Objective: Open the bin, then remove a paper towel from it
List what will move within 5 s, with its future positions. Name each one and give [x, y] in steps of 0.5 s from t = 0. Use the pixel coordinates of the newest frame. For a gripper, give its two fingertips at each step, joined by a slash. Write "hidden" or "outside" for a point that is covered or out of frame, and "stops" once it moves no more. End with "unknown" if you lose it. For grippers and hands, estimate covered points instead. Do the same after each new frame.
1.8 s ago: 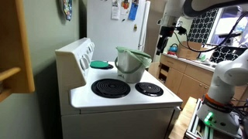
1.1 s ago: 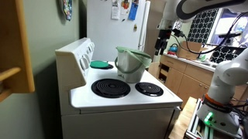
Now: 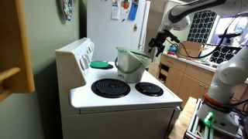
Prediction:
green bin lid: [134, 52] [134, 52] [134, 52] [134, 52] [133, 51] [132, 47] [131, 42] [130, 38] [129, 37] [128, 35] [127, 34]
gripper: [156, 57]/[150, 53] [152, 57]/[146, 50] [148, 59]/[143, 51] [145, 59]/[141, 50] [145, 56]/[141, 47] [144, 51]/[140, 41] [140, 39]/[137, 28] [136, 31]/[133, 19] [132, 26]/[130, 14] [131, 23]/[129, 10] [130, 22]/[128, 8]

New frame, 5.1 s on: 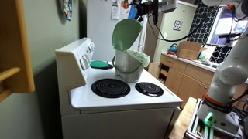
gripper: [130, 20]/[128, 6] [131, 23]/[128, 10] [135, 30]/[131, 20] [135, 30]/[131, 21] [136, 34]/[134, 27] [137, 38]/[137, 32] [136, 40]/[138, 36] [135, 44]/[139, 41] [135, 44]/[140, 42] [133, 46]/[140, 47] [133, 47]/[140, 49]

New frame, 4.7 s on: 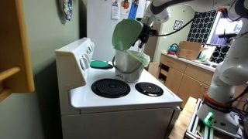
gripper: [133, 47]/[140, 48] [132, 51]/[140, 53] [130, 58]/[137, 60] [129, 61]/[136, 64] [130, 64]/[135, 66] [131, 61]/[132, 61] [132, 53]/[132, 53] [131, 55]/[134, 57] [126, 60]/[132, 64] [125, 64]/[132, 67] [126, 66]/[132, 69]

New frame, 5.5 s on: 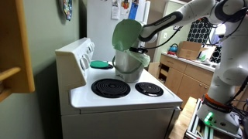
gripper: [126, 66]/[132, 69] [128, 66]/[130, 67] [130, 63]/[130, 63] [132, 60]/[132, 60] [136, 60]/[136, 60] [136, 61]/[137, 61] [134, 64]/[139, 66] [133, 67]/[140, 69] [135, 70]/[139, 71] [135, 66]/[136, 66] [133, 55]/[134, 55]

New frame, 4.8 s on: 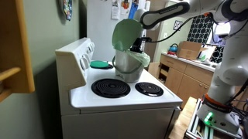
white paper towel: hidden hidden hidden hidden hidden hidden hidden hidden hidden [137, 41] [140, 47]
gripper: [135, 61]/[135, 61] [132, 47]/[132, 47] [131, 44]/[131, 45] [131, 45]/[131, 45] [131, 45]/[131, 45] [130, 46]/[132, 47] [129, 49]/[134, 52] [130, 52]/[132, 53] [131, 49]/[131, 49] [136, 38]/[136, 39] [143, 42]/[143, 42]

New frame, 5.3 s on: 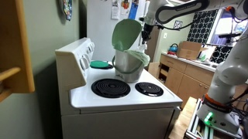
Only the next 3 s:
white paper towel: [141, 49] [144, 57] [144, 67] [144, 72] stops
gripper: [143, 43]/[143, 44] [144, 50]/[144, 50] [145, 60]/[145, 60] [144, 63]/[146, 63] [143, 57]/[148, 60] [145, 43]/[151, 46] [146, 36]/[153, 37]

